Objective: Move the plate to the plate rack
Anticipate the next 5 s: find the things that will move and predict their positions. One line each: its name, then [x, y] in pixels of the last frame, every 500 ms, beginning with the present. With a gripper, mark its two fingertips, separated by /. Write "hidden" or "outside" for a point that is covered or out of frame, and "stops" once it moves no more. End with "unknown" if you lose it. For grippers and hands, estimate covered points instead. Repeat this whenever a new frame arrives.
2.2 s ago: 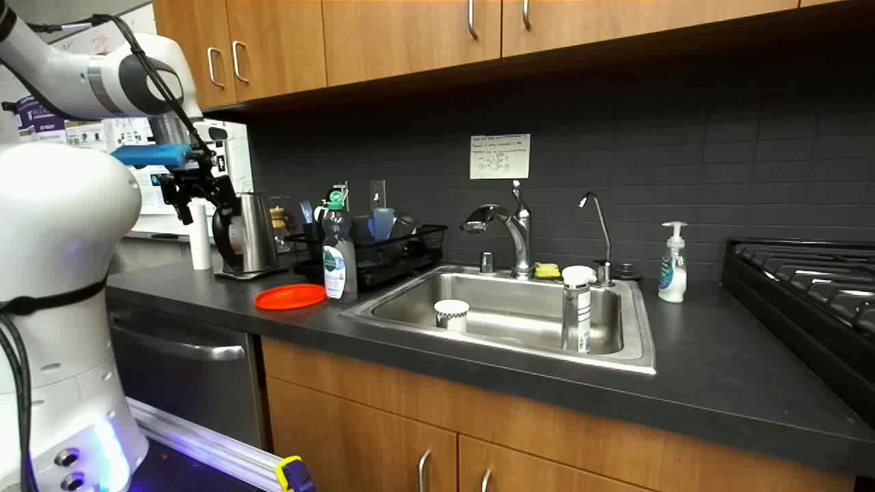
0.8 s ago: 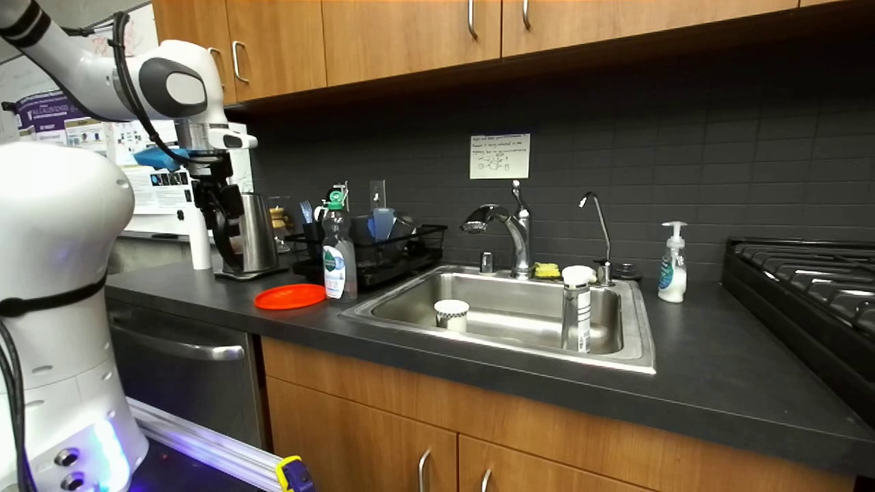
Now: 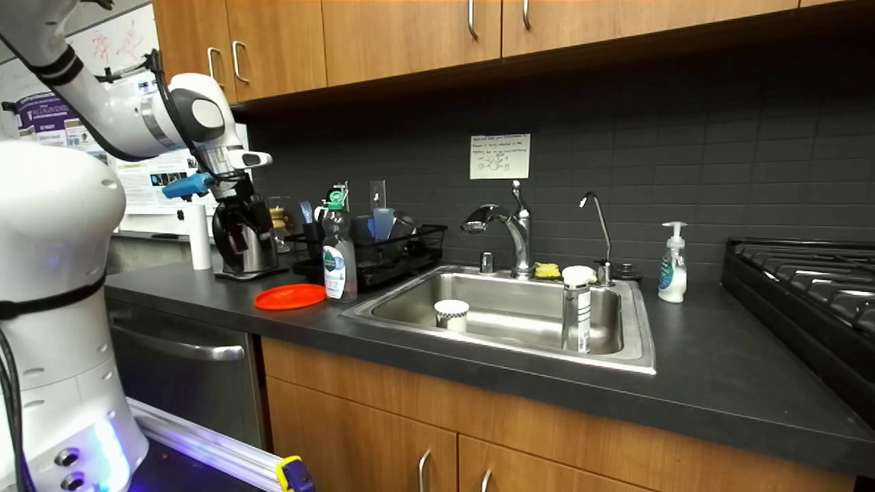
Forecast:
red plate: [290, 297] [290, 297] [290, 297] [290, 297] [290, 297] [290, 297] [285, 295] [278, 293] [270, 284] [269, 252] [275, 220]
gripper: [267, 251]/[244, 252] [276, 263]/[251, 261] [273, 282]/[247, 278] [272, 286]/[245, 282] [274, 289]/[246, 284] [273, 292]/[245, 286] [268, 292]/[252, 288] [258, 291]/[257, 291] [248, 286]/[246, 286] [247, 255]/[246, 254] [250, 222]/[249, 222]

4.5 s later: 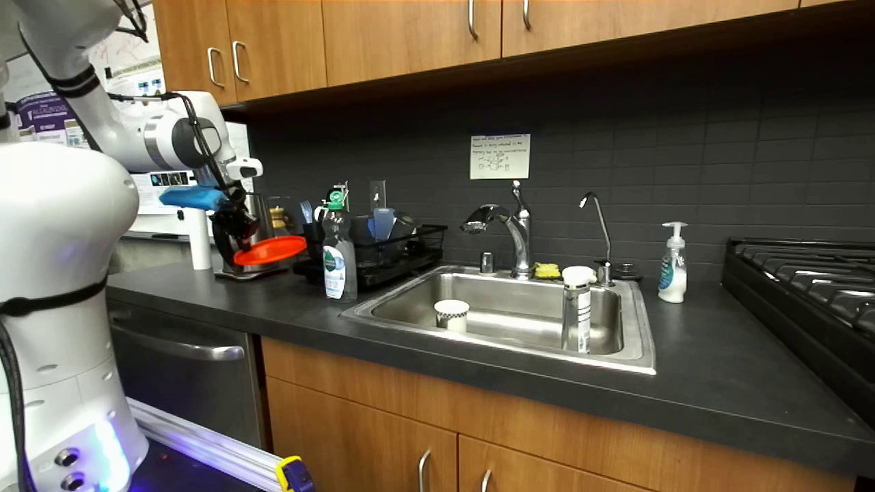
red plate: [269, 250] [276, 218] [284, 193] [293, 169] [302, 152] [311, 153] [323, 156] [333, 160] [335, 163] [334, 161] [359, 210]
gripper: [247, 252]/[246, 252] [251, 220]/[249, 220] [261, 189]/[260, 189] [273, 164]/[272, 164] [274, 154]/[272, 154] [286, 157]/[284, 157] [296, 155]/[295, 155] [311, 166]/[309, 166] stops

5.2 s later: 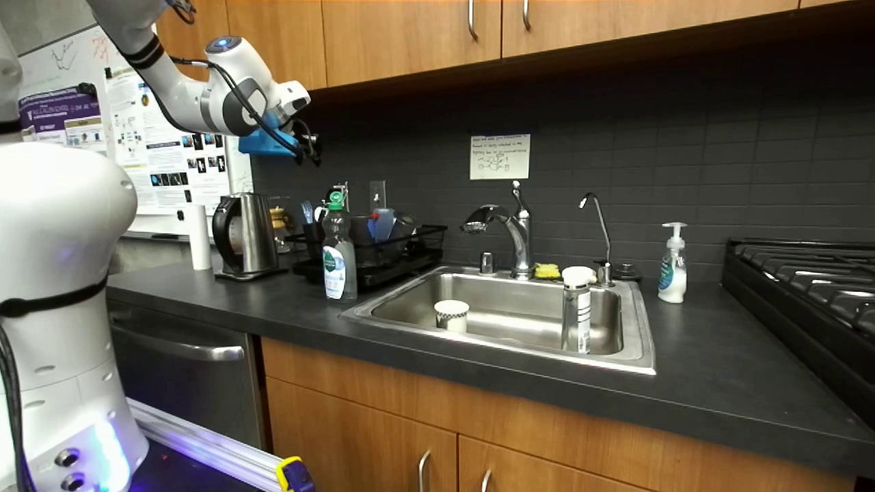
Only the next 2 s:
gripper: [318, 164]/[302, 163] [317, 177]/[290, 175] [291, 186]/[264, 185] [273, 191]/[244, 190] [250, 199]/[220, 200]

